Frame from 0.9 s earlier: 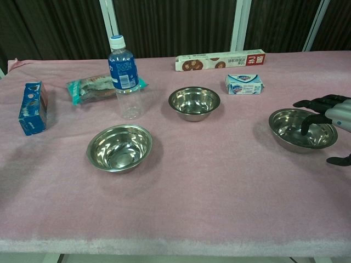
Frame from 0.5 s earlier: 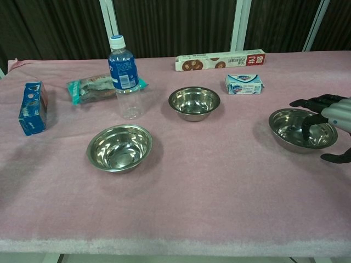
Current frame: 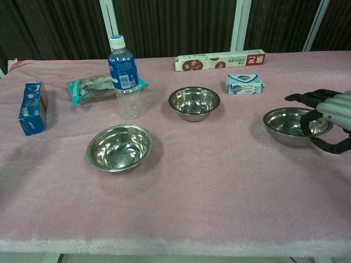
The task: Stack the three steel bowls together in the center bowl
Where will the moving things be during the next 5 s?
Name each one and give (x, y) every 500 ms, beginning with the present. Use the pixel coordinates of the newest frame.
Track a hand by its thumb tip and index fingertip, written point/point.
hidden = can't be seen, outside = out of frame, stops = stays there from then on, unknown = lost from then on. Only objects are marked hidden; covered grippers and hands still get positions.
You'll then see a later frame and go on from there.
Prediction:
steel bowl: (298, 126) (270, 99) (215, 81) (185, 82) (192, 99) (194, 104) stops
steel bowl: (120, 148) (120, 148) (120, 148) (120, 148) (120, 148) (120, 148) (120, 148) (120, 148) (144, 148) (166, 120) (198, 80)
right robot hand: (312, 140)/(308, 135) (290, 88)/(285, 83) (228, 72)/(224, 66) (193, 75)/(189, 69) (214, 102)/(186, 66) (305, 100)/(274, 31) outside outside outside outside outside
left robot hand: outside outside outside outside outside outside (73, 180)/(100, 131) (111, 177)/(131, 151) (121, 162)/(126, 158) (141, 122)/(148, 119) (175, 71)/(182, 72)

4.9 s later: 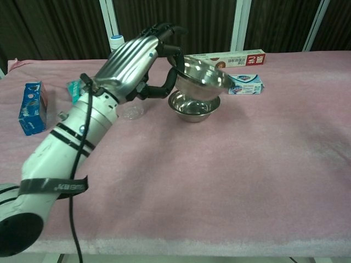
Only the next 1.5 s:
steel bowl: (201, 78) (189, 87) (196, 95) (196, 101)
left robot hand: (174, 70)/(181, 71) (181, 72)/(188, 74) (182, 93)/(189, 89) (184, 115)/(193, 80)

